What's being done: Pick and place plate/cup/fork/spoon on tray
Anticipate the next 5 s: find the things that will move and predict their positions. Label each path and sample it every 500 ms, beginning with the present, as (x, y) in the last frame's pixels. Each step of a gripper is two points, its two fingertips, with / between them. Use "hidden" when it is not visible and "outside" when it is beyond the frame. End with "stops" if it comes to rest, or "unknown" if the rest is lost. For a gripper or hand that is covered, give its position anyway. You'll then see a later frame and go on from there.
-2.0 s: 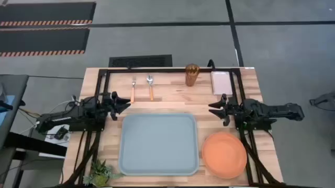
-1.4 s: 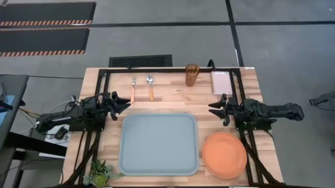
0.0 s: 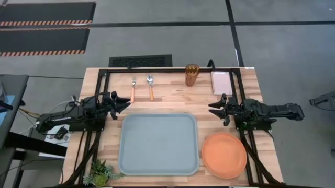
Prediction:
amber plastic cup: (192, 75) (192, 75) (192, 75) (192, 75) (192, 75) (192, 75) (192, 75) (193, 75) (189, 72) (166, 90) (154, 108)
robot's left gripper: (131, 100)/(131, 104) (128, 94)/(128, 95) (125, 89)/(124, 89) (122, 81)/(119, 81) (143, 82)/(142, 84) (143, 74)/(144, 74) (142, 73)/(143, 73) (141, 72)/(143, 72) (136, 70)/(139, 69) (123, 66)/(126, 65) (121, 69)/(125, 67)
robot's right gripper: (209, 110)/(208, 105) (211, 107)/(210, 103) (212, 105)/(210, 102) (226, 81)/(225, 78) (209, 81)/(215, 76) (201, 69)/(208, 70) (195, 71)/(202, 71) (196, 76)/(197, 76) (193, 70)/(193, 70) (170, 85)/(170, 85) (153, 109)/(154, 109)

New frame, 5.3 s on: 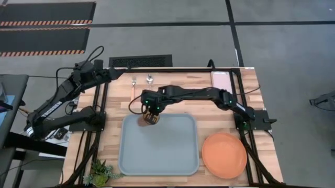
amber plastic cup: (149, 118) (148, 121) (148, 122) (149, 123) (149, 123) (144, 124) (137, 125) stops
robot's left gripper: (121, 71)/(125, 69) (122, 72)/(126, 70) (122, 72)/(126, 70) (122, 71)/(126, 70) (122, 71)/(126, 70) (122, 71)/(126, 70) (122, 72)/(127, 71) (122, 76)/(127, 75) (130, 92)/(133, 94) (131, 105)/(132, 106) (135, 110)/(138, 116)
robot's right gripper: (151, 113)/(151, 113) (151, 114)/(151, 114) (150, 118)/(150, 117) (149, 118)/(151, 115) (146, 119)/(149, 112) (143, 117)/(144, 109) (140, 113)/(142, 106) (149, 108)/(151, 100) (157, 110)/(159, 103) (173, 99)/(177, 92) (179, 105)/(182, 97)

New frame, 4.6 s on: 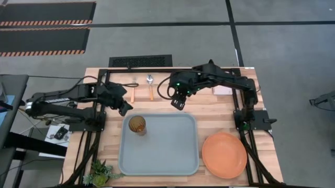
amber plastic cup: (138, 125) (137, 125) (137, 123) (134, 120) (131, 116) stops
robot's left gripper: (132, 107)/(133, 108) (133, 111)/(137, 117) (133, 115)/(134, 117) (131, 112)/(131, 112) (127, 109)/(127, 109) (128, 111)/(128, 111) (128, 109)/(129, 110) (128, 107)/(132, 111) (132, 98)/(136, 104) (134, 91)/(138, 96) (134, 89)/(138, 95)
robot's right gripper: (174, 99)/(178, 92) (179, 106)/(182, 98) (178, 107)/(182, 99) (178, 107)/(182, 99) (178, 107)/(181, 99) (178, 107)/(181, 99) (178, 107)/(182, 99) (178, 107)/(182, 99) (188, 113)/(190, 105) (216, 131)/(217, 124) (216, 138)/(216, 131)

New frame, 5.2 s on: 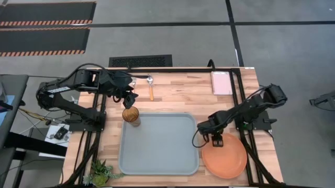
orange plate: (224, 155) (218, 160) (208, 152) (180, 145) (162, 147) (155, 147) (153, 147) stops
robot's left gripper: (133, 89)/(138, 95) (133, 88)/(137, 94) (132, 87)/(137, 92) (129, 86)/(133, 92) (121, 83)/(125, 88) (117, 81)/(122, 86) stops
robot's right gripper: (215, 140)/(215, 134) (217, 138)/(217, 137) (213, 133)/(213, 133) (185, 124)/(185, 124) (164, 127)/(164, 127) (159, 128)/(159, 128) (156, 128)/(156, 128) (157, 130)/(157, 129) (156, 129)/(156, 128) (155, 131)/(155, 127) (155, 129)/(156, 124)

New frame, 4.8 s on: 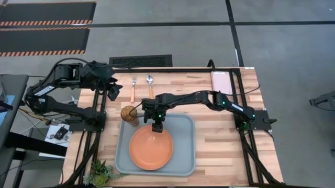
fork with orange handle: (133, 90) (133, 90) (133, 90) (133, 90) (133, 90) (133, 88) (136, 81) (139, 75) (143, 69) (147, 74) (152, 79)
robot's left gripper: (117, 81)/(122, 86) (116, 77)/(122, 82) (123, 71)/(128, 74) (132, 84)/(137, 86) (132, 89)/(137, 90) (132, 90)/(134, 91) (133, 90)/(134, 90) (139, 78)/(140, 78) (144, 69)/(145, 70) (148, 75)/(149, 76) (153, 81)/(154, 81)
robot's right gripper: (155, 131)/(156, 126) (158, 115)/(160, 110) (172, 85)/(177, 80) (186, 73)/(190, 69) (187, 73)/(191, 69) (187, 74)/(191, 70) (186, 75)/(191, 70) (186, 69)/(190, 64) (178, 58)/(182, 55) (156, 64)/(160, 60) (153, 67)/(157, 63)

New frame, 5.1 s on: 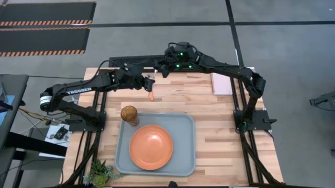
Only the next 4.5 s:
fork with orange handle: (153, 80) (153, 81) (165, 77) (176, 94) (179, 126) (177, 147) (175, 151) (181, 151) stops
robot's left gripper: (153, 80)/(154, 81) (154, 80)/(155, 80) (154, 79)/(156, 80) (143, 68)/(146, 70) (134, 62)/(137, 63) (135, 65)/(138, 66) stops
robot's right gripper: (153, 68)/(158, 64) (156, 65)/(156, 65) (158, 63)/(158, 63) (184, 76)/(184, 76) (182, 117)/(182, 117) (176, 134)/(176, 134) (175, 136)/(175, 136) (181, 133)/(181, 133) (183, 138)/(183, 138) (182, 139)/(183, 139)

